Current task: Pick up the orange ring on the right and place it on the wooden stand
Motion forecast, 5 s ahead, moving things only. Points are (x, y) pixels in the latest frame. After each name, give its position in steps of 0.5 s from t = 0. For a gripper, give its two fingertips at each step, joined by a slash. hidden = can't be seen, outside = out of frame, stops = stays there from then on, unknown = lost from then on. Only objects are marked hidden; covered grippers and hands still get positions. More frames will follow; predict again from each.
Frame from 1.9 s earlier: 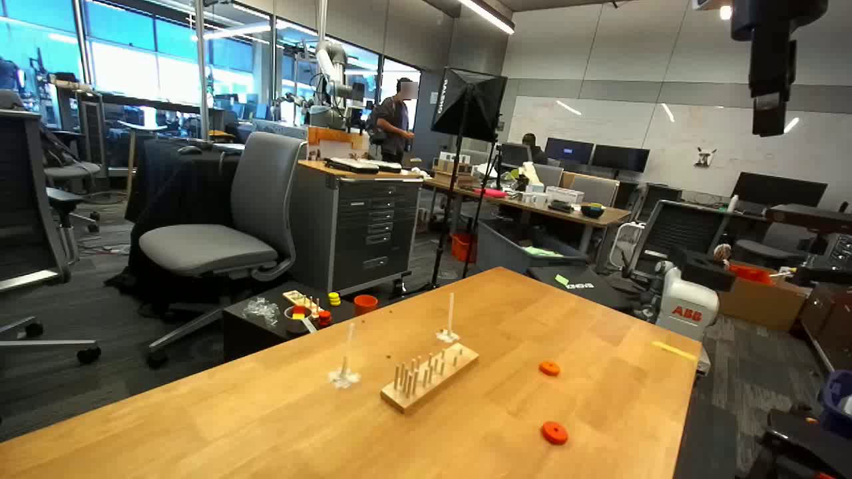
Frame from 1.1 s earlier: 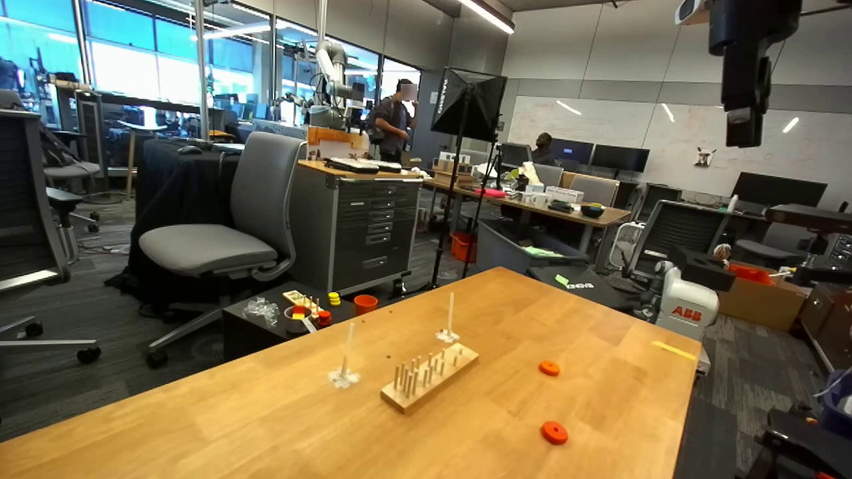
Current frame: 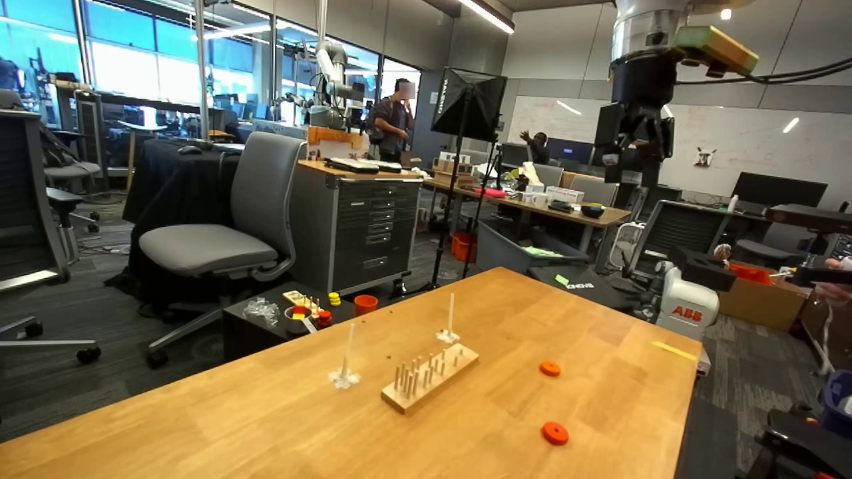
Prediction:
gripper: (648, 186)/(615, 183) (588, 238)/(551, 237) (559, 285)/(522, 286) (556, 306)/(519, 308) (575, 306)/(547, 322) (578, 307)/(553, 329) (582, 292)/(571, 322) (571, 295)/(571, 328) (551, 298)/(568, 327) (553, 299)/(572, 327) (529, 326)/(555, 353)

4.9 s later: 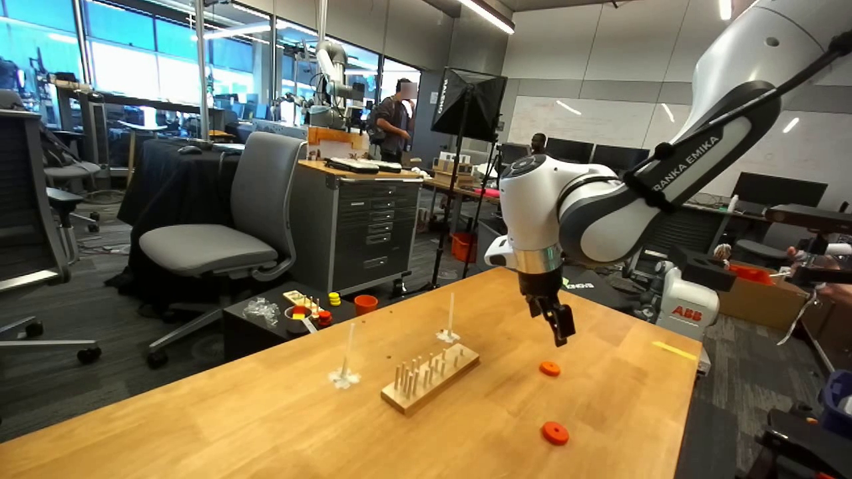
gripper: (536, 315)/(560, 342) (518, 358)/(551, 382) (514, 370)/(549, 391) (519, 370)/(556, 391) (531, 364)/(569, 387) (527, 350)/(557, 372) (536, 348)/(555, 367) (547, 356)/(558, 373) (563, 362)/(568, 380) (547, 357)/(551, 377) (532, 341)/(532, 360)

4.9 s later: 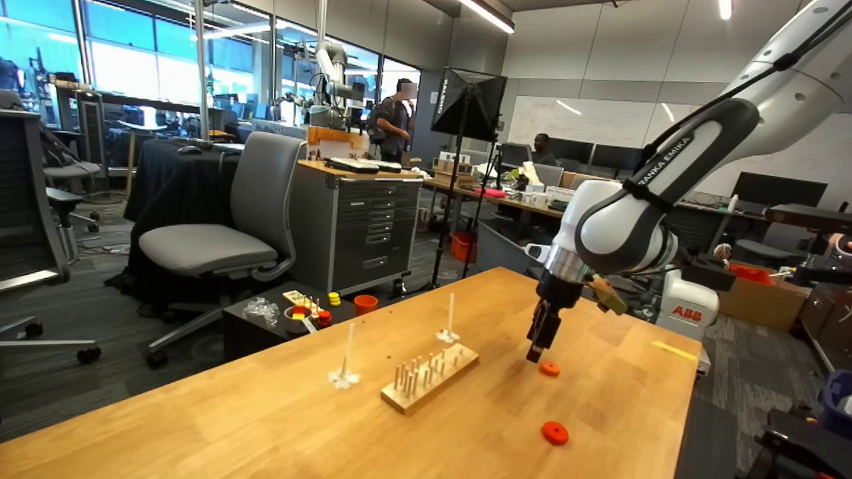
orange ring: (549, 369) (549, 369) (549, 369) (549, 368) (550, 367) (541, 373) (521, 367) (500, 354) (484, 343) (476, 338) (469, 340)
gripper: (530, 341)/(531, 361) (542, 343)/(538, 363) (547, 358)/(544, 379) (546, 361)/(544, 377) (547, 363)/(545, 372) (540, 368)/(539, 378) (514, 368)/(514, 379) (495, 347)/(493, 357) (477, 338)/(475, 347) (472, 335)/(469, 343) (466, 336)/(464, 343)

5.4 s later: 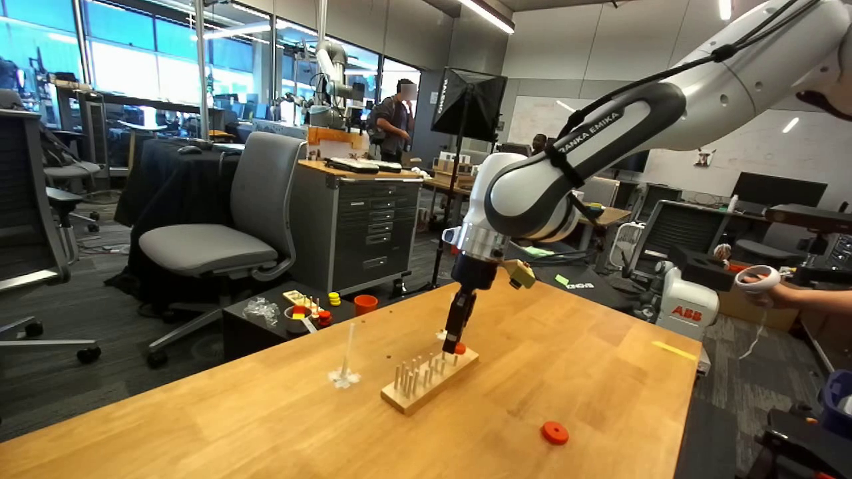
orange ring: (455, 347) (450, 350) (450, 350) (454, 353) (458, 357) (463, 362) (463, 364) (463, 366) (462, 367) (454, 357) (454, 357)
wooden peg stand: (430, 377) (430, 377) (430, 377) (429, 379) (428, 382) (426, 386) (424, 388) stops
gripper: (453, 345)/(449, 352) (446, 348)/(442, 355) (446, 347)/(442, 354) (452, 349)/(448, 356) (456, 352)/(452, 359) (459, 358)/(457, 366) (457, 371)/(456, 381) (455, 370)/(453, 380) (455, 363)/(454, 373) (449, 353)/(448, 363) (449, 352)/(447, 361)

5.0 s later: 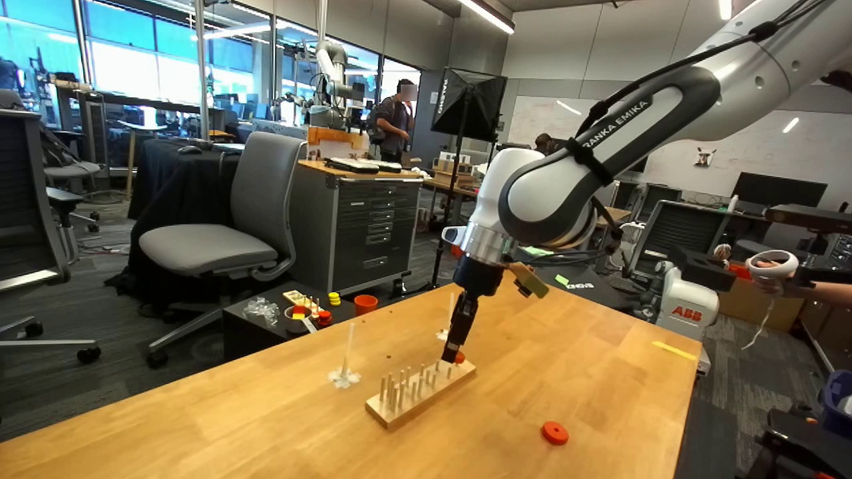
gripper: (449, 352)/(447, 361) (451, 354)/(449, 363) (451, 355)/(450, 365) (452, 373)/(451, 384) (445, 366)/(443, 376) (444, 363)/(443, 373) stops

